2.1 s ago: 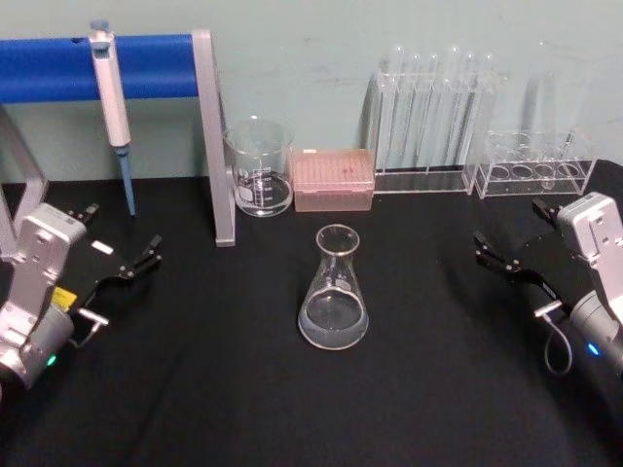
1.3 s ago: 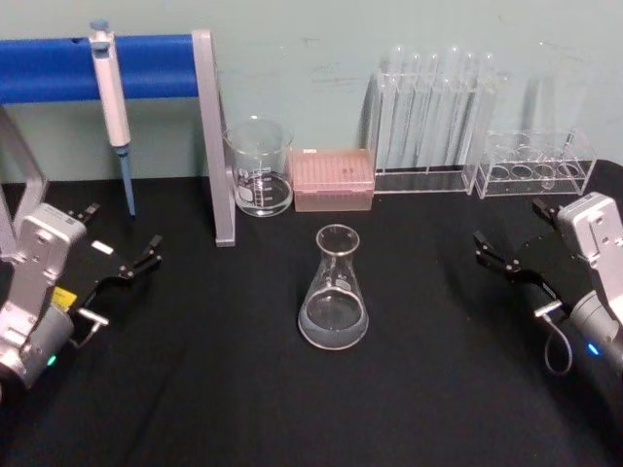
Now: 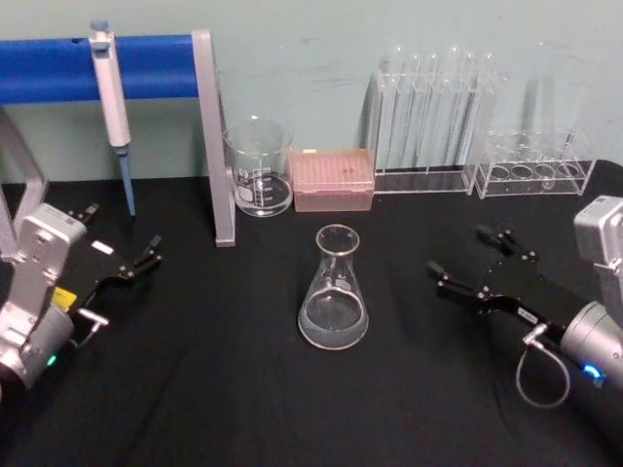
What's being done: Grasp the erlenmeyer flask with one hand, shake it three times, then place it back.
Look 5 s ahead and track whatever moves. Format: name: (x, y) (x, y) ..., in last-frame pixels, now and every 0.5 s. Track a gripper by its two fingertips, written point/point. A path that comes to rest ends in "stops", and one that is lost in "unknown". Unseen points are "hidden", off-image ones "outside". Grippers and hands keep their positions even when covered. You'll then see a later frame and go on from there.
glass erlenmeyer flask: (334, 292) (334, 292) (334, 292) (334, 292) (334, 292) (334, 292) (334, 292) (334, 292) (335, 290) (342, 267) (352, 228)
robot's right gripper: (438, 268)/(484, 233) (387, 287)/(429, 246) (351, 291)/(390, 248) (324, 281)/(363, 238) (308, 276)/(347, 234) (304, 274)/(342, 232) (305, 272)/(344, 231) (311, 264)/(336, 238) (315, 260)/(333, 241) (323, 236)/(342, 217) (334, 186)/(356, 168)

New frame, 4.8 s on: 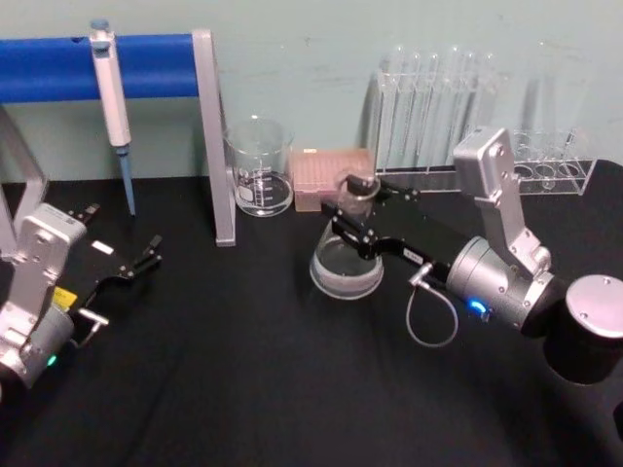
glass erlenmeyer flask: (349, 239) (355, 210) (357, 212) (357, 216) (355, 220) (355, 222) (350, 225) (332, 243) (307, 282) (293, 317) (294, 314)
robot's right gripper: (331, 202)/(352, 184) (337, 173)/(359, 154) (339, 173)/(361, 154) (339, 178)/(361, 160) (337, 182)/(359, 164) (336, 184)/(359, 165) (333, 187)/(355, 168) (312, 206)/(332, 184) (279, 249)/(296, 222) (264, 292)/(277, 259) (260, 308)/(272, 273)

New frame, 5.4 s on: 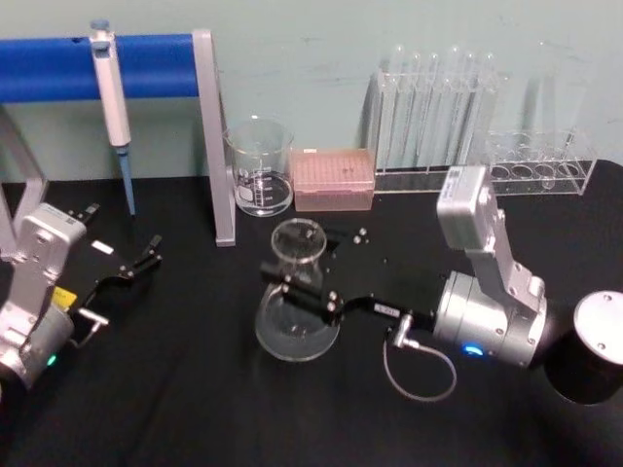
glass erlenmeyer flask: (298, 295) (341, 239) (386, 208) (422, 196) (406, 208) (378, 225) (350, 243) (317, 285) (295, 319) (303, 304) (342, 253)
robot's right gripper: (271, 265)/(287, 236) (320, 200)/(341, 179) (373, 167)/(397, 151) (410, 154)/(436, 141) (423, 152)/(450, 140) (399, 161)/(425, 148) (333, 202)/(355, 182) (285, 256)/(302, 229) (264, 299)/(278, 267) (271, 278)/(288, 248) (319, 215)/(340, 194)

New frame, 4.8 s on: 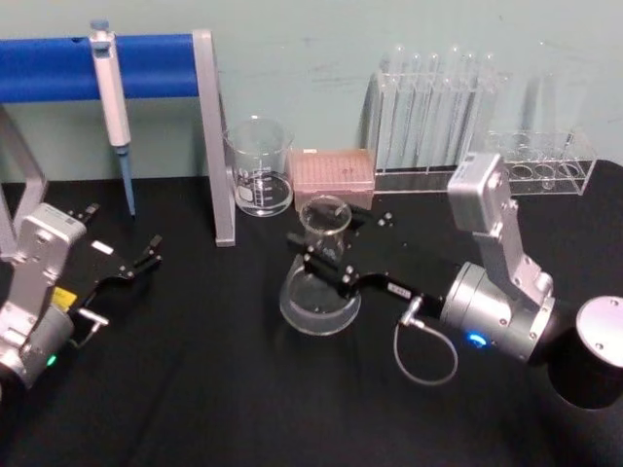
glass erlenmeyer flask: (321, 270) (373, 226) (410, 207) (424, 202) (426, 202) (396, 217) (361, 238) (344, 252) (334, 269) (328, 280) (327, 287)
robot's right gripper: (298, 238)/(317, 213) (355, 188)/(378, 171) (396, 167)/(421, 153) (417, 159)/(443, 147) (417, 160)/(443, 147) (379, 178)/(404, 163) (343, 199)/(366, 182) (324, 216)/(346, 198) (315, 233)/(336, 215) (309, 245)/(329, 227) (306, 254)/(326, 236)

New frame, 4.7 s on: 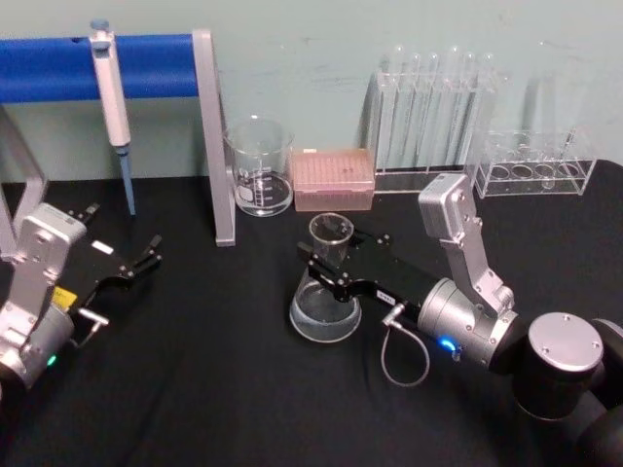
robot's right gripper: (307, 248)/(328, 230) (307, 256)/(326, 238) (306, 259)/(326, 242) (307, 261)/(326, 244) (302, 269)/(333, 241) (297, 274)/(339, 236) (306, 283)/(347, 243) (341, 299)/(379, 254) (384, 265)/(428, 226) (424, 201)/(479, 181) (416, 216)/(470, 200)

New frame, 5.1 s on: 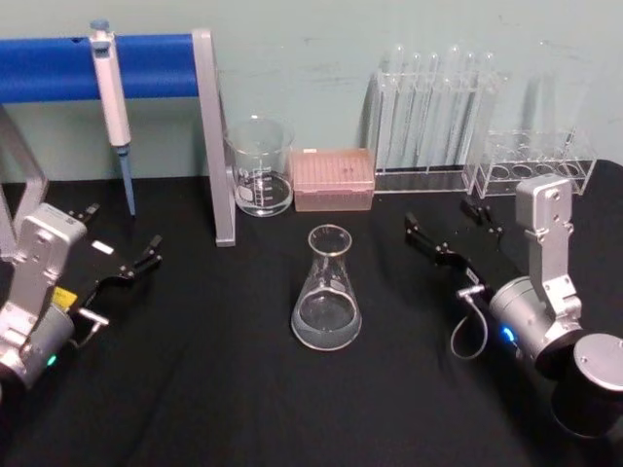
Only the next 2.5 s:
robot's right gripper: (413, 222)/(467, 205) (408, 238)/(460, 221) stops

